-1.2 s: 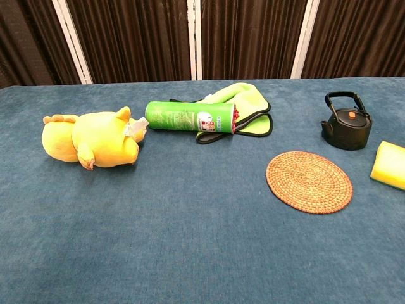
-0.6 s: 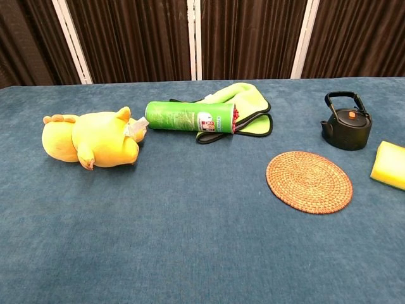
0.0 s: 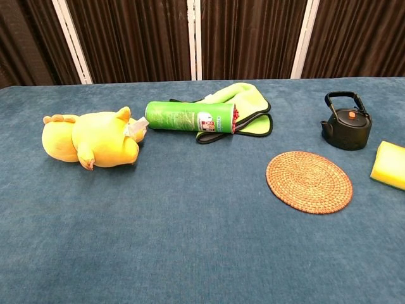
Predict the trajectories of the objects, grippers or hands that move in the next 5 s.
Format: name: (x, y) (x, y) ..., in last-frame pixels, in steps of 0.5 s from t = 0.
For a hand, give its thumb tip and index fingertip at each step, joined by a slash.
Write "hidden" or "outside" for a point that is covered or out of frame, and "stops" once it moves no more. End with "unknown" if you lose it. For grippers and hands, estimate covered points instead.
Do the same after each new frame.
left robot hand: outside outside outside (36, 108)/(68, 91) (71, 122)/(99, 108) (86, 120)/(116, 104) (81, 115)/(111, 99) (75, 122)/(105, 104) (67, 124)/(97, 106) (46, 110)/(78, 91) (35, 105)/(68, 84)

